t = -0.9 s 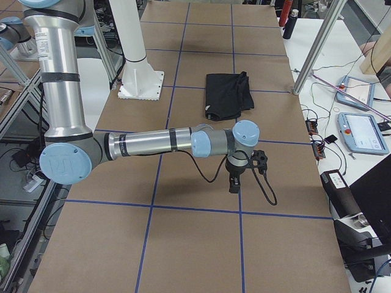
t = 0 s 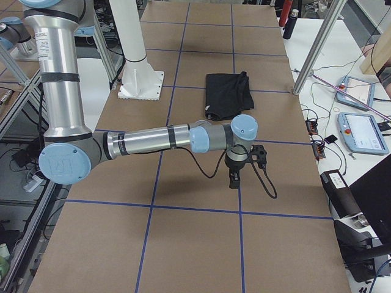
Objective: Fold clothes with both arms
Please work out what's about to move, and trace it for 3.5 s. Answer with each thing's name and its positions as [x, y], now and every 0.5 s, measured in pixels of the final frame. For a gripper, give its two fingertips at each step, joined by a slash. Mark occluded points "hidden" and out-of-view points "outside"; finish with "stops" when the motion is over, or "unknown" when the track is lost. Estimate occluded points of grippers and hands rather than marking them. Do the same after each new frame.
robot's right gripper: [230, 167]/[232, 186] [230, 164]/[233, 182] [228, 162]/[231, 180] [227, 158]/[230, 177] [226, 156]/[230, 175] stops

